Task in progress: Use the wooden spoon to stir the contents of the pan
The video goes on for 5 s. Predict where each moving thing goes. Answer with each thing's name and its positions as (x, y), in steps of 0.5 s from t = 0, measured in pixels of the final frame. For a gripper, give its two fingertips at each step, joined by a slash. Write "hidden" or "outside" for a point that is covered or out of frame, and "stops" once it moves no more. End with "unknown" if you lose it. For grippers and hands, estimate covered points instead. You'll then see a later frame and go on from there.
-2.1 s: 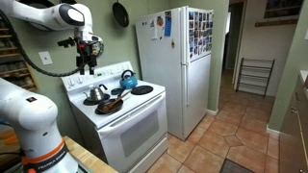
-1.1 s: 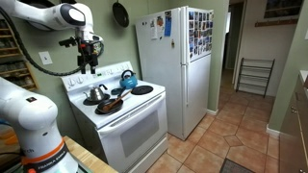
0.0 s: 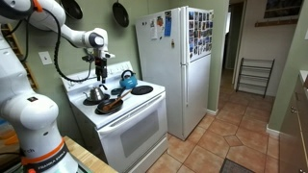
gripper: (104, 83)/(99, 81) (107, 85)/(102, 82) (107, 86)/(103, 84) (111, 93)/(106, 91) (117, 97)/(112, 94) (118, 98)/(113, 95) (119, 98)/(113, 95) (119, 100)/(114, 98) (118, 101)/(115, 99) (118, 101)/(115, 100) (119, 102)/(117, 101)

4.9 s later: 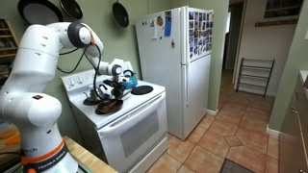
wooden spoon: (116, 101) (116, 101) (113, 99) (116, 98) (118, 97) (119, 96) (120, 95) (121, 94) (120, 95) (118, 95) (115, 95)
gripper: (119, 102)/(116, 101) (117, 102)/(116, 102) (116, 100)/(115, 100) (118, 98)/(117, 98) (119, 98)/(119, 98) (119, 98)/(120, 98) (121, 98)/(122, 97) (121, 96)/(122, 96) (122, 96)/(122, 96) (118, 96)/(119, 96) (114, 97)/(115, 97)

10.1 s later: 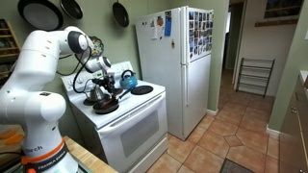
gripper: (114, 98)/(115, 98) (115, 96)/(117, 96) (118, 96)/(120, 97) (120, 95)/(121, 95) (119, 94)/(120, 95) (117, 96)/(117, 96) (115, 97)/(115, 98) (115, 98)/(115, 98) (117, 97)/(118, 98) (120, 96)/(121, 96) (124, 94)/(125, 95)

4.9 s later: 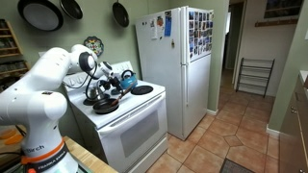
wooden spoon: (121, 95) (121, 96) (119, 97) (117, 98) (116, 98) (116, 98) (112, 99) stops
black frying pan: (109, 104) (109, 104) (110, 104) (111, 104) (112, 104) (111, 104) (105, 102) (103, 102) (103, 105) stops
gripper: (124, 94)/(124, 95) (124, 94)/(124, 94) (121, 95)/(121, 95) (121, 95)/(121, 95) (121, 95)/(121, 95) (121, 95)/(120, 95) (118, 97)/(117, 98) (117, 98)/(117, 99) (116, 97)/(116, 98) (115, 97)/(115, 97) (113, 98)/(114, 99)

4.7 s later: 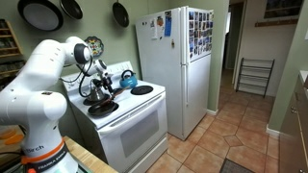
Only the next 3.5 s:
wooden spoon: (110, 99) (109, 99) (109, 100) (108, 105) stops
gripper: (114, 97)/(115, 97) (112, 99)/(112, 100) (110, 101)/(110, 102) (109, 100)/(110, 102) (109, 96)/(110, 98) (110, 91)/(108, 93) (113, 92)/(107, 94) (113, 93)/(107, 94)

